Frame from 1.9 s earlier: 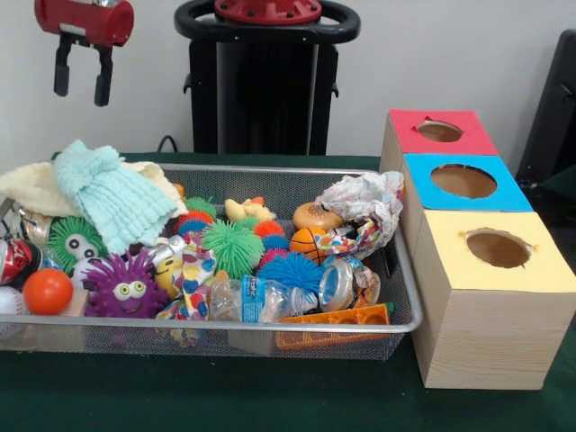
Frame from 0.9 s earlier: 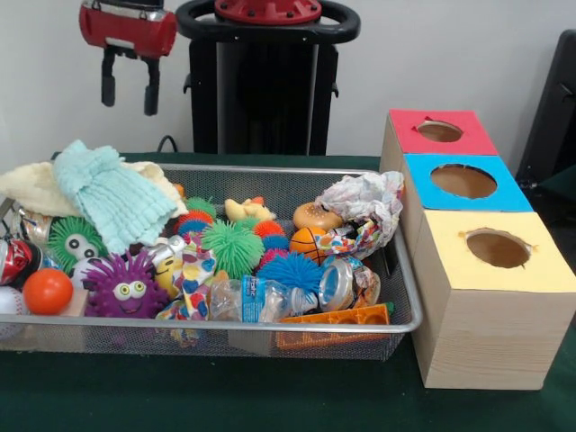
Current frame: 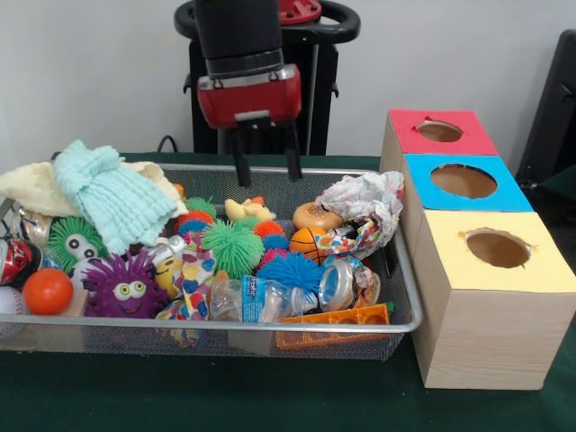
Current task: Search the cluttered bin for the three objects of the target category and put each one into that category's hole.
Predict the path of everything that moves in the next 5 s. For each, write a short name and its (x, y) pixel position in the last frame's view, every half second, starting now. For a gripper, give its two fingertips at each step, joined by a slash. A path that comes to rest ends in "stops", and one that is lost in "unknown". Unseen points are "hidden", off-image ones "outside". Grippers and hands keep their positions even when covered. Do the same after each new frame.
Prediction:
gripper: (280, 177)/(244, 182) (339, 205)/(302, 213) (349, 224)/(312, 229) (306, 221)/(269, 222) (266, 228)/(229, 226) (251, 243)/(215, 241) (260, 240)/(226, 238) (277, 187)/(244, 186) (289, 187)/(258, 187) (275, 187)/(248, 187) (269, 197)/(242, 197)

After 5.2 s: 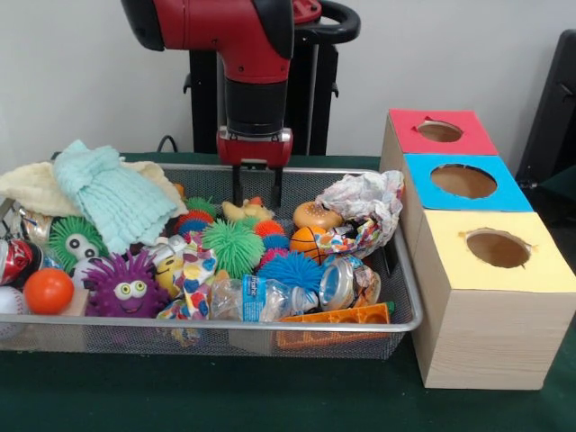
yellow plush duck: (248, 212) (244, 212) (239, 216) (232, 221) (227, 226) (225, 228) (221, 210) (220, 188) (227, 175) (242, 155) (278, 152)
gripper: (268, 204)/(241, 204) (262, 207)/(235, 206) (257, 213)/(231, 212) (250, 218)/(223, 218) (234, 224)/(233, 224) (232, 224)/(231, 224) (227, 203)/(226, 203) (227, 180)/(226, 179) (235, 166)/(234, 166) (251, 147)/(249, 147) (282, 139)/(280, 139)

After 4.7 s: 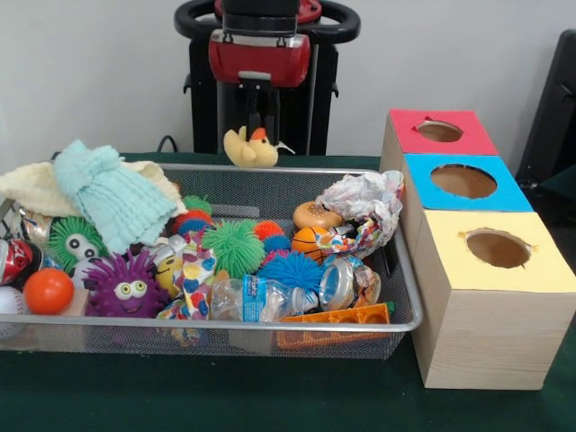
yellow plush duck: (250, 149) (296, 154) (352, 151) (407, 127) (403, 114) (378, 120) (364, 131) (367, 131) (378, 118) (383, 111) (380, 115)
gripper: (258, 143)/(256, 143) (304, 144)/(302, 144) (359, 142)/(357, 142) (413, 117)/(411, 117) (412, 100)/(410, 100) (378, 112)/(376, 112) (365, 126)/(364, 126) (375, 122)/(374, 122) (391, 104)/(389, 104) (386, 103)/(384, 103) (381, 109)/(379, 109)

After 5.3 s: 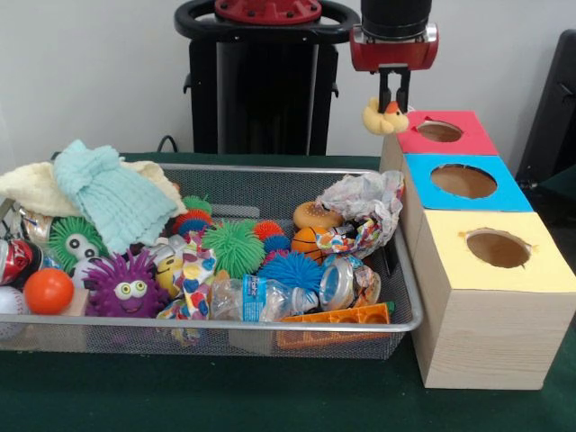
yellow plush duck: (385, 118) (396, 116) (406, 113) (411, 112) (416, 112) (426, 114) (436, 114) (440, 114) (436, 121) (433, 126) (431, 128)
gripper: (387, 110)/(386, 111) (404, 108)/(402, 108) (408, 106)/(406, 106) (414, 104)/(413, 105) (416, 104)/(414, 104) (427, 106)/(425, 106) (440, 106)/(438, 106) (442, 106)/(440, 106) (438, 113)/(436, 113) (435, 120)/(433, 120) (434, 122)/(432, 122)

